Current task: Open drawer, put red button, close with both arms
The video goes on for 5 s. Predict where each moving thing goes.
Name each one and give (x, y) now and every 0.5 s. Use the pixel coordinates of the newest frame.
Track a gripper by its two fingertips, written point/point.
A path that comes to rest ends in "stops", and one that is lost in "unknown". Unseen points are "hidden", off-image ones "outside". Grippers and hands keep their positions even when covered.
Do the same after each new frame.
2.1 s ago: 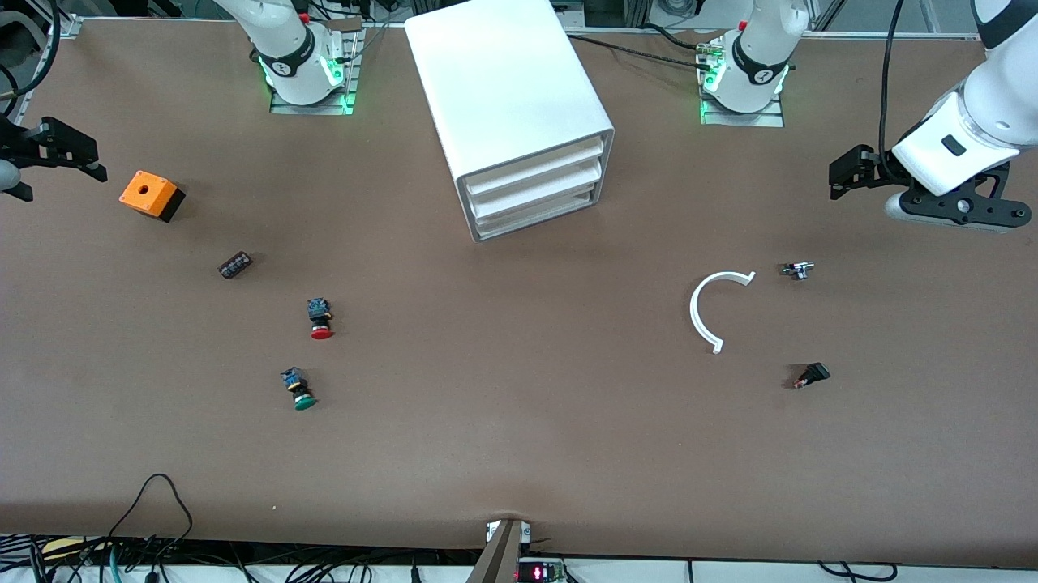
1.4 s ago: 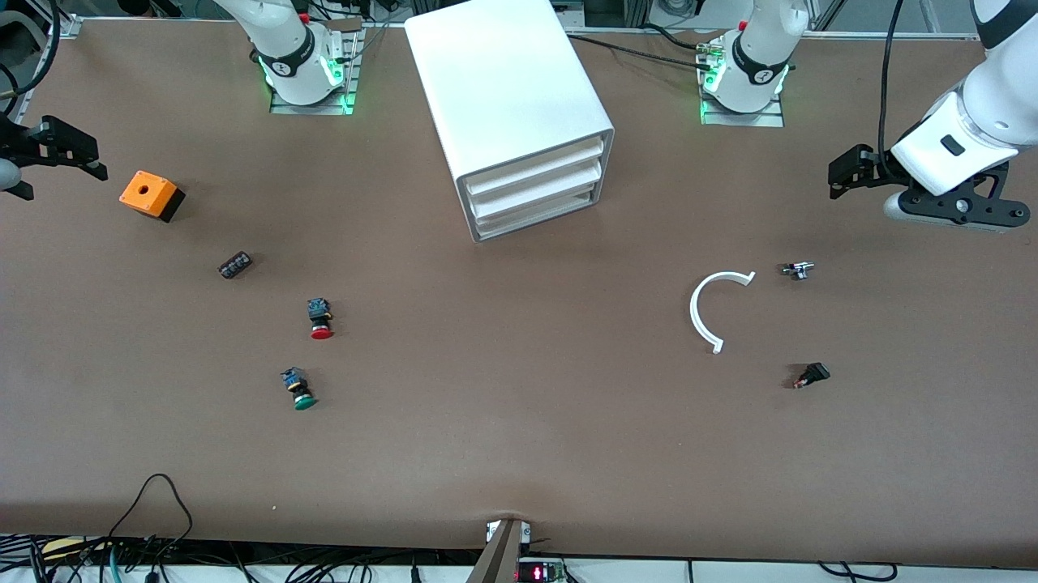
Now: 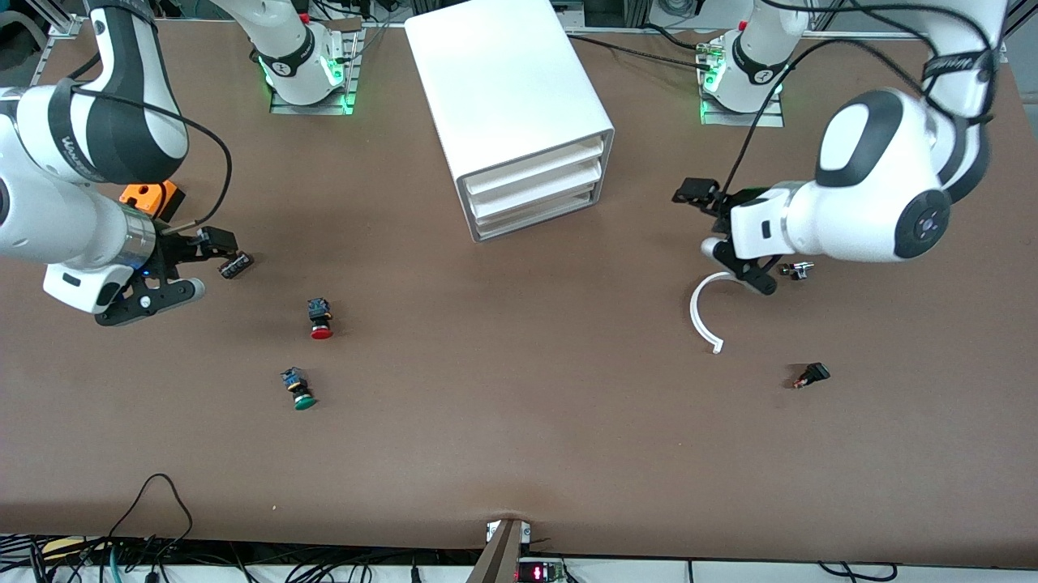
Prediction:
white drawer: (519, 141) (519, 141) (519, 141) (519, 141) (519, 141) (519, 141) (519, 141) (519, 141) (525, 159) (535, 185) (539, 193)
robot's left gripper: (674, 198)/(710, 226) (626, 203)/(642, 233) (600, 203)/(604, 231) (578, 194)/(576, 216) (566, 183)/(565, 199) (563, 181)/(562, 193) (561, 184)/(561, 187) (561, 183)/(561, 187) (566, 194)/(566, 198) (578, 216)/(578, 219) (583, 223)/(583, 227)
robot's right gripper: (178, 273)/(231, 255) (218, 301)/(265, 286) (241, 312)/(287, 297) (260, 326)/(304, 313) (277, 321)/(319, 309) (293, 316)/(334, 302) (297, 319)/(337, 305) (295, 319)/(333, 306) (302, 318)/(327, 309) (305, 318)/(322, 311) (303, 322)/(320, 315)

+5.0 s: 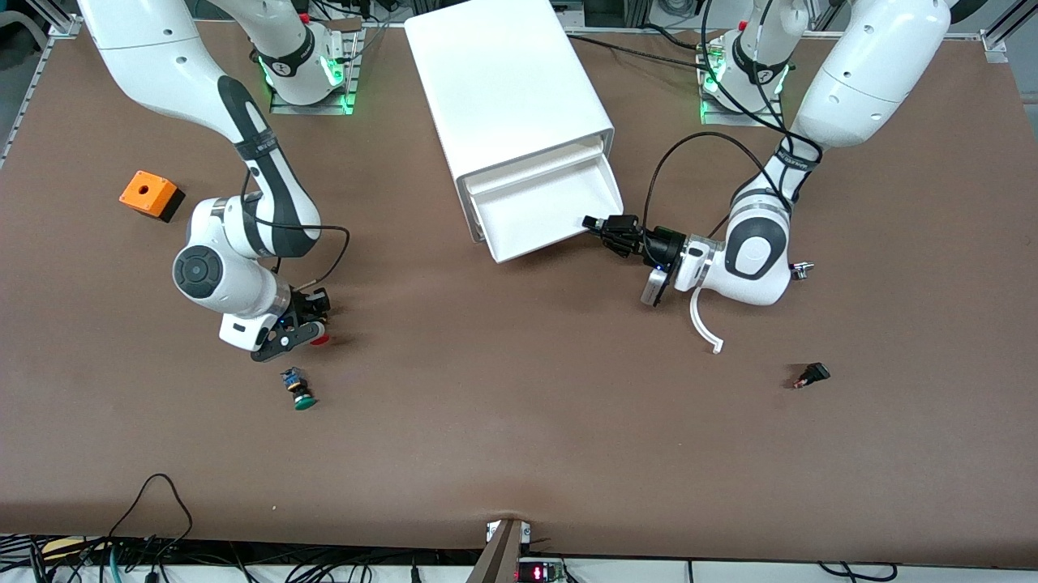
red push button: (316, 324) (304, 333) (323, 338) (386, 311) (449, 284) (487, 264) (529, 241) (541, 236) (546, 235) (547, 235) hidden
robot's left gripper: (583, 223)/(582, 226) (588, 234)/(588, 237) (592, 240)/(592, 243) (605, 250)/(605, 263) (625, 240)/(629, 260) (646, 240)/(654, 258) (660, 239)/(680, 251) (675, 245)/(708, 246) (677, 254)/(719, 249) (673, 255)/(717, 250) (676, 266)/(722, 261)
robot's right gripper: (303, 322)/(320, 315) (283, 335)/(301, 324) (311, 344)/(328, 328) (380, 325)/(390, 303) (443, 296)/(447, 273) (471, 285)/(470, 263) (522, 257)/(517, 238) (544, 239)/(536, 222) (539, 248)/(531, 231) (542, 261)/(524, 222) (511, 287)/(506, 239)

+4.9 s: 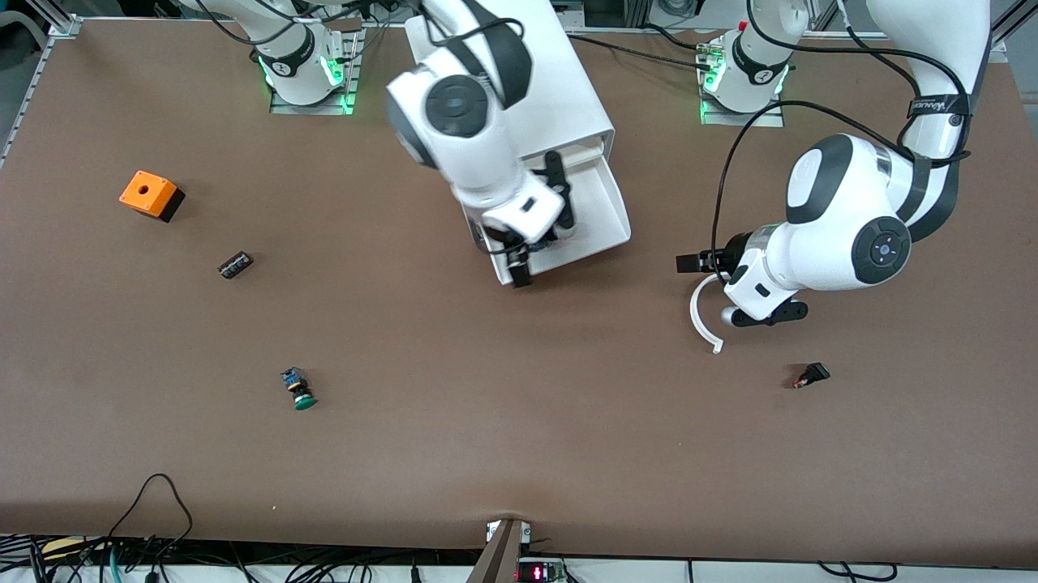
red push button: hidden (543, 235) (543, 235) (543, 235) (542, 229) (528, 204) (522, 188) hidden hidden hidden hidden
white drawer: (545, 211) (545, 211) (545, 211) (545, 210) (543, 204) (533, 180) (524, 156) (519, 141) stops
robot's left gripper: (679, 263)/(725, 258) (635, 276)/(681, 268) (590, 288)/(634, 280) (565, 284)/(607, 272) (564, 264)/(606, 253) (545, 240)/(588, 231) (536, 219)/(579, 211) (528, 202)/(571, 195) (527, 201)/(570, 193) (548, 224)/(593, 216) (580, 243)/(627, 235)
robot's right gripper: (526, 279)/(518, 232) (424, 311)/(436, 257) (344, 325)/(387, 278) (305, 324)/(363, 301) (184, 312)/(246, 299) (81, 283)/(148, 267) (60, 245)/(129, 226) (35, 203)/(107, 182) (19, 181)/(88, 159) (5, 180)/(73, 162) (30, 184)/(97, 165)

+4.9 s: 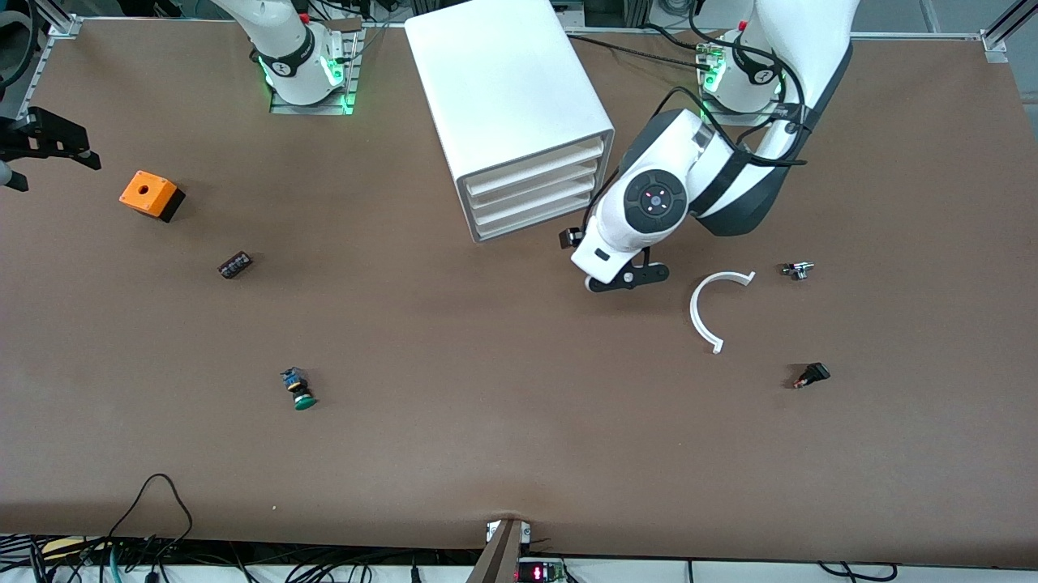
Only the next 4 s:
robot's left gripper: (575, 241)/(622, 233) (609, 248)/(658, 243) (622, 251)/(671, 248) (648, 255)/(700, 252) (679, 245)/(733, 248) (726, 237)/(785, 245) (775, 223)/(837, 239) (845, 217)/(914, 229) (869, 213)/(936, 221)
robot's right gripper: (28, 183)/(96, 164) (36, 173)/(103, 156) (53, 175)/(118, 157) (97, 190)/(158, 168) (100, 192)/(162, 169) (88, 184)/(147, 164) (71, 195)/(135, 175) (73, 200)/(137, 180) (78, 201)/(142, 180)

